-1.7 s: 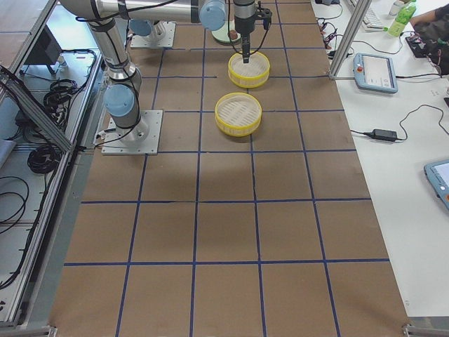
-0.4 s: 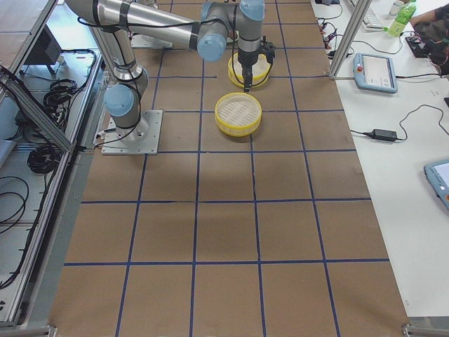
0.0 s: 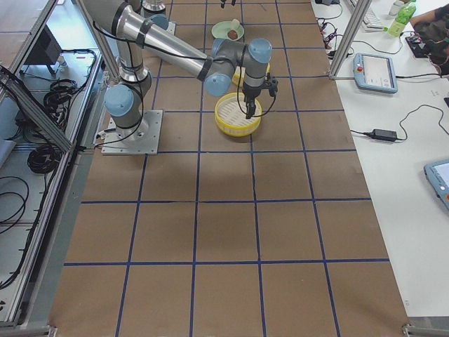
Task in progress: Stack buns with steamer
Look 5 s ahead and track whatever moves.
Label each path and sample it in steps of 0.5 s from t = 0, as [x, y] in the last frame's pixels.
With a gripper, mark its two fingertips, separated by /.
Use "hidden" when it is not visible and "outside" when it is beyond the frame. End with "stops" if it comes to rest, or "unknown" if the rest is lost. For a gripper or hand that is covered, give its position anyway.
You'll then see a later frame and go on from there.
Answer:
yellow steamer basket: [238, 114] [238, 114] [241, 113] [246, 112] [249, 110] [247, 97] [245, 83] [245, 78] [246, 78] [247, 78] [246, 69]
right gripper: [249, 119]/[249, 114] [251, 131]/[250, 126] [251, 134]/[251, 130] [252, 131]/[252, 128] [253, 128]/[253, 125] [251, 115]/[251, 112] [249, 102]/[249, 99] [249, 97]/[249, 94] [249, 97]/[249, 94] [250, 96]/[250, 94] [247, 85]/[247, 82]
left gripper: [222, 8]/[234, 6] [228, 17]/[239, 17] [231, 23]/[243, 23] [233, 24]/[243, 24] [234, 24]/[244, 24] [235, 26]/[244, 26] [235, 29]/[244, 29] [238, 32]/[248, 32] [244, 37]/[253, 37] [249, 41]/[258, 41] outside

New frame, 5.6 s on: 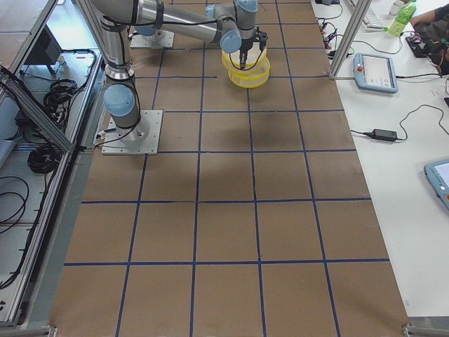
right gripper: [243, 69]/[243, 67] [244, 71]/[244, 69] [245, 72]/[245, 70] [247, 72]/[247, 70] [251, 75]/[251, 72] [254, 79]/[254, 75] [258, 83]/[258, 78] [257, 77]/[257, 72] [256, 70]/[256, 66] [255, 66]/[255, 62] [253, 65]/[253, 60]

